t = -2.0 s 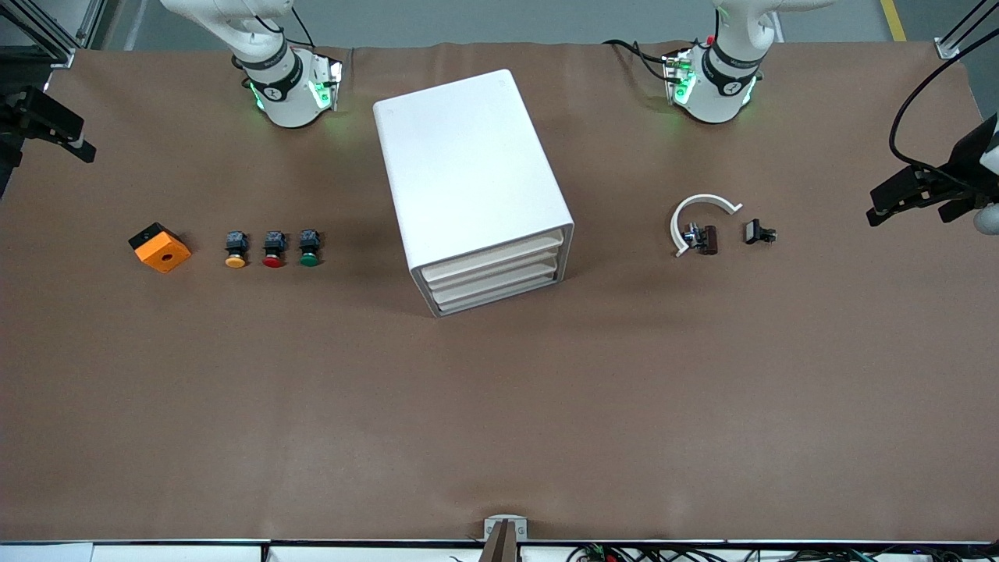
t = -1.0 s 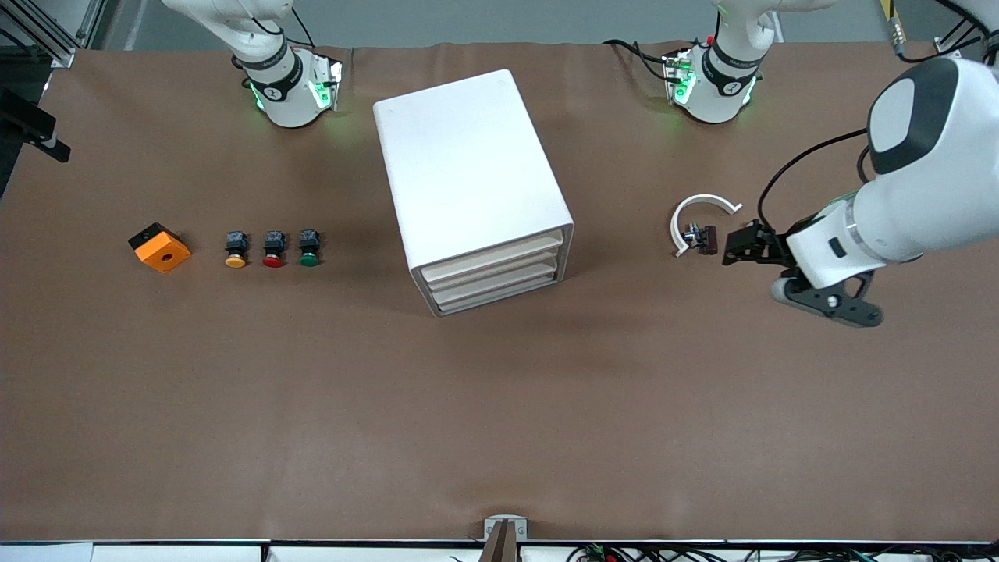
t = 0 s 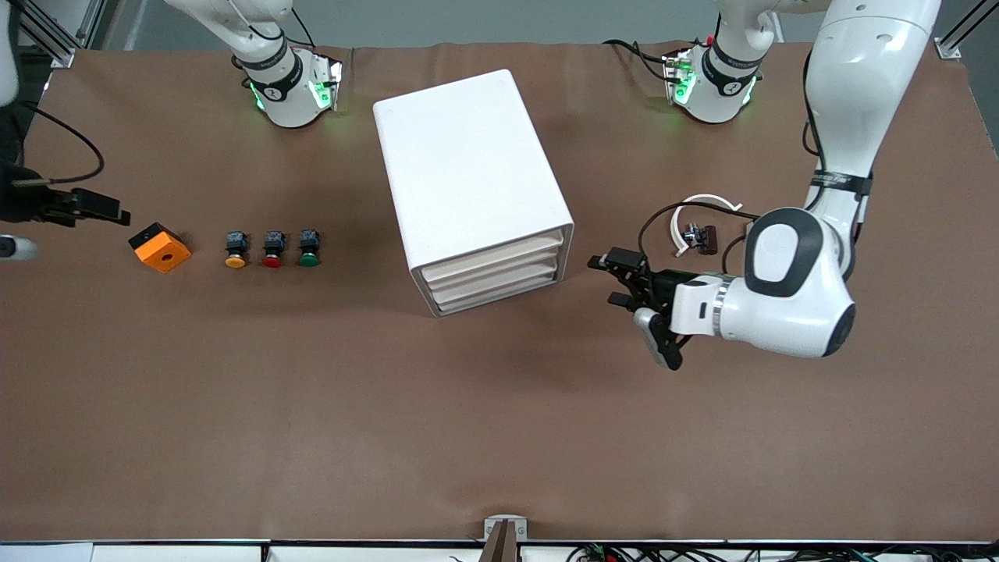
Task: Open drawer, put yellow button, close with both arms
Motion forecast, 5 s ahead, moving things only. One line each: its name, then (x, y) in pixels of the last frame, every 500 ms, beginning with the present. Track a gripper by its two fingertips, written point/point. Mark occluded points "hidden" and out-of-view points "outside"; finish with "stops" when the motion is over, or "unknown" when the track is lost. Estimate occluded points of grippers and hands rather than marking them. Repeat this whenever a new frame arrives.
yellow push button: (236, 250) (236, 250) (236, 250) (236, 250) (236, 250) (236, 250) (236, 250) (236, 250) (223, 243) (211, 233) (228, 209)
white drawer: (475, 183) (475, 183) (475, 183) (475, 183) (475, 183) (475, 183) (475, 183) (475, 183) (483, 206) (493, 233) (504, 266)
robot's left gripper: (590, 262)/(608, 295) (549, 261)/(565, 291) (522, 260)/(539, 288) (515, 259)/(530, 283) (510, 257)/(522, 277) (506, 257)/(511, 267) (505, 257)/(507, 262) (506, 258)/(508, 262) (515, 272)/(517, 276) (533, 308)/(536, 312) (550, 337)/(554, 342)
robot's right gripper: (76, 221)/(127, 219) (122, 228)/(168, 228) (154, 234)/(197, 234) (179, 239)/(220, 239) (190, 249)/(228, 248) (206, 248)/(243, 247) (215, 245)/(252, 243) (229, 248)/(246, 247) (226, 243)/(242, 241) (203, 232)/(219, 231) (226, 199)/(247, 206)

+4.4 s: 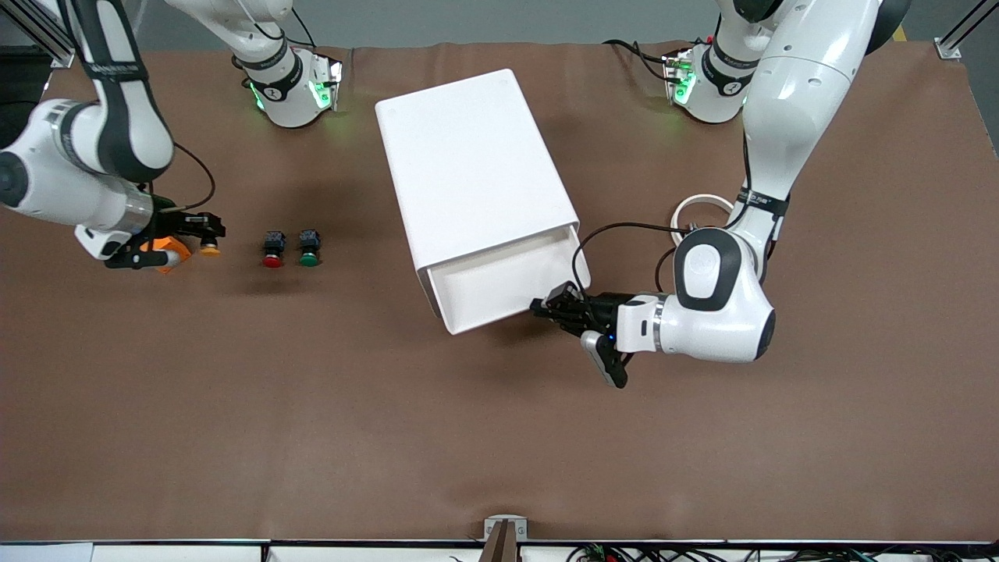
yellow push button: (209, 236) (221, 211) (289, 194) (391, 219) (463, 253) (477, 293) (491, 304) (495, 309) stops
white drawer: (492, 229) (504, 263) (501, 289) stops
robot's left gripper: (531, 304)/(534, 308) (548, 334)/(551, 338) (574, 364)/(578, 368) (608, 386)/(611, 390) (616, 382)/(640, 407) (681, 380)/(723, 400) (753, 339)/(809, 352) (784, 296)/(844, 300) (826, 246)/(888, 248) (871, 196)/(942, 196) (878, 213)/(951, 215)
robot's right gripper: (205, 232)/(222, 231) (220, 204)/(240, 209) (298, 182)/(315, 197) (416, 203)/(427, 225) (486, 232)/(491, 254) (485, 283)/(487, 305) (498, 294)/(500, 315) (500, 300)/(502, 320) (500, 301)/(502, 322) (496, 288)/(500, 334) (496, 284)/(499, 334)

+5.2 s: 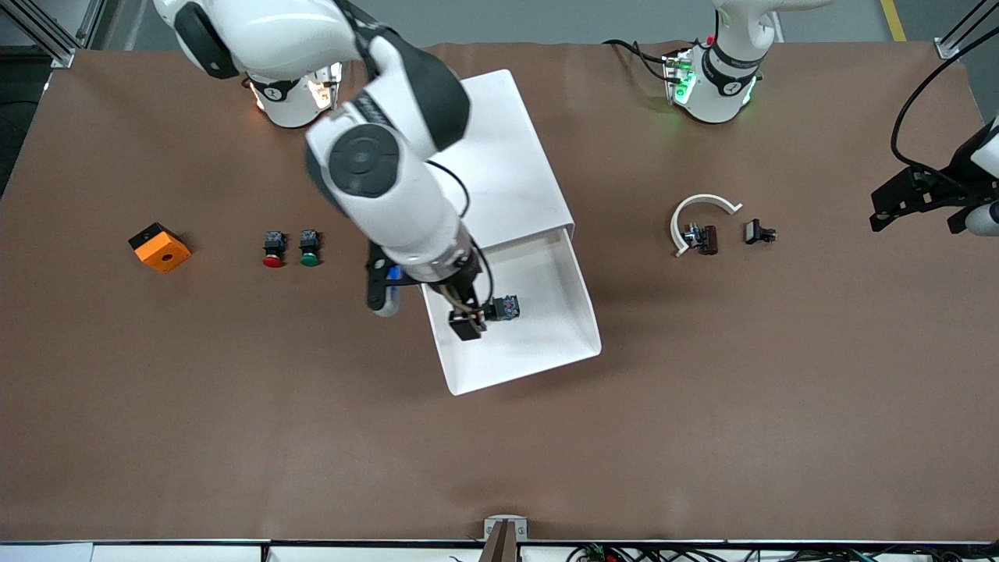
robot's left gripper: (875, 226)/(947, 228) (870, 226)/(942, 229) (872, 226)/(944, 228) (872, 226)/(944, 228) (872, 226)/(944, 228) (872, 226)/(944, 228) (872, 225)/(944, 227) (872, 226)/(943, 228) (777, 274)/(837, 277) (692, 354)/(742, 344) (632, 393)/(672, 377)
robot's right gripper: (476, 275)/(480, 328) (380, 252)/(410, 300) (235, 254)/(291, 278) (128, 257)/(196, 260) (93, 255)/(166, 261) (79, 236)/(153, 242) (2, 220)/(72, 223) (2, 212)/(75, 211) (36, 168)/(107, 167) (28, 154)/(100, 154) (28, 147)/(95, 146)

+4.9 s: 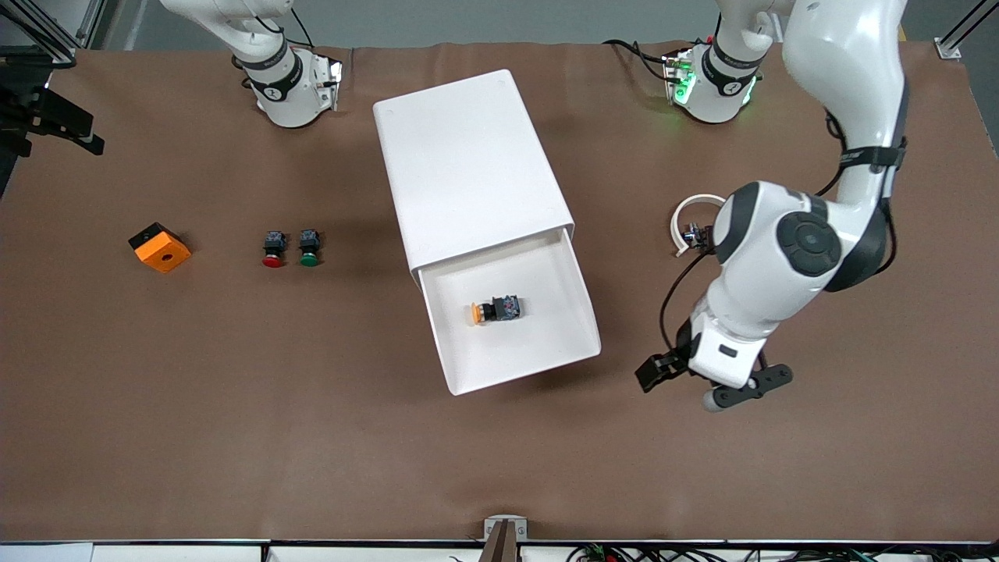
yellow push button: (495, 311) (495, 311) (490, 295) (483, 272) hidden hidden hidden hidden hidden hidden hidden
white drawer: (504, 293) (504, 293) (499, 277) (491, 252) (485, 227) (479, 202) (476, 189) stops
robot's left gripper: (645, 387)/(688, 371) (599, 393)/(615, 386) (558, 372)/(565, 370) (518, 346)/(524, 344) (504, 326)/(510, 324) (486, 295)/(492, 293) (477, 290)/(490, 285) (529, 334)/(569, 315) (641, 352)/(690, 336) (763, 311)/(820, 303) (845, 269)/(909, 265)
robot's right gripper: (32, 150)/(100, 148) outside/(70, 134) outside/(62, 128) outside/(65, 124) (11, 125)/(81, 124) (16, 126)/(85, 125) (16, 123)/(85, 122) (10, 130)/(81, 129) (4, 130)/(76, 128) stops

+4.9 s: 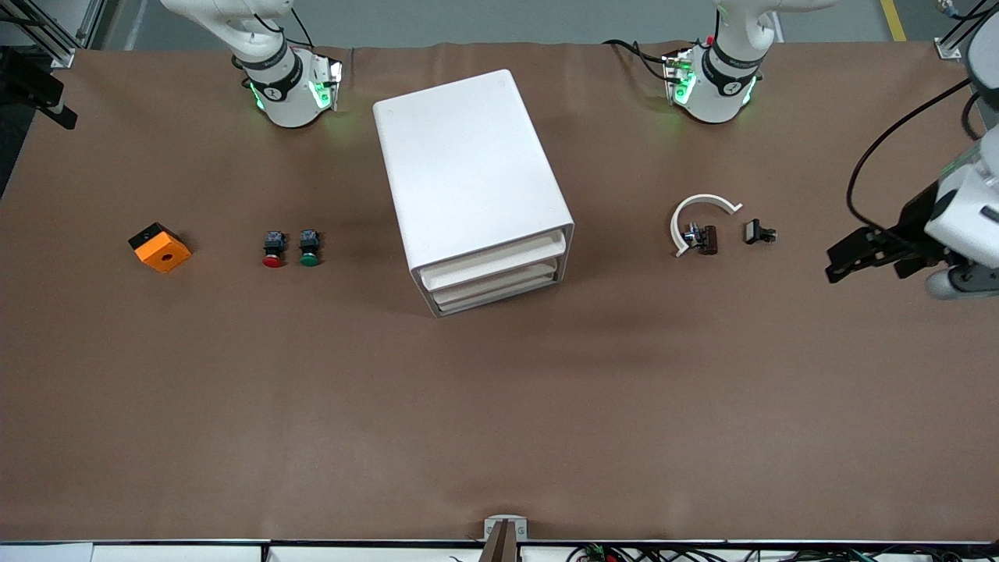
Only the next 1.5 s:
robot's left gripper: (829, 279)/(891, 275) (880, 241)/(949, 241) (892, 228)/(964, 230) (894, 225)/(967, 227)

